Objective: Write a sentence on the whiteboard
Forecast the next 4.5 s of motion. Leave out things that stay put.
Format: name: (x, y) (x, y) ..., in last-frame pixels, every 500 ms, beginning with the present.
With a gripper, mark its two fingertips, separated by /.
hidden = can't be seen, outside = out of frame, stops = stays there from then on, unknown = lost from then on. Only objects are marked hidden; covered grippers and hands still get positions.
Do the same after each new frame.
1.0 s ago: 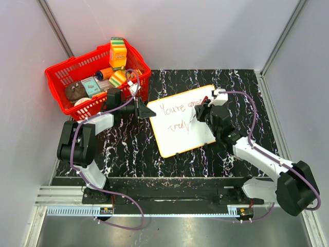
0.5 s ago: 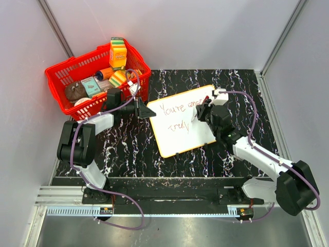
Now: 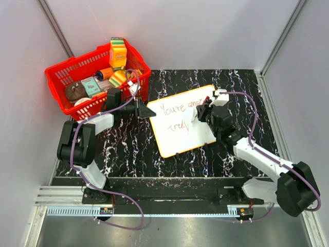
white marker with red cap: (200, 109) (202, 110) (208, 108) (212, 113) (214, 117) (212, 133) (208, 153) (205, 160) (199, 155) (199, 155)
robot's left gripper: (155, 114)/(156, 114) (155, 114)/(156, 114) (155, 114)/(156, 114) (156, 115)/(158, 117) (152, 120)/(159, 126) (133, 117)/(146, 120) (117, 125)/(131, 121) stops
robot's right gripper: (199, 106)/(200, 106) (198, 109)/(199, 109) (203, 105)/(205, 105) (210, 109)/(211, 109) (211, 113)/(213, 113) (209, 128)/(210, 128) (205, 151)/(206, 152) (204, 158)/(207, 161) (201, 151)/(210, 161) (205, 139)/(217, 146)

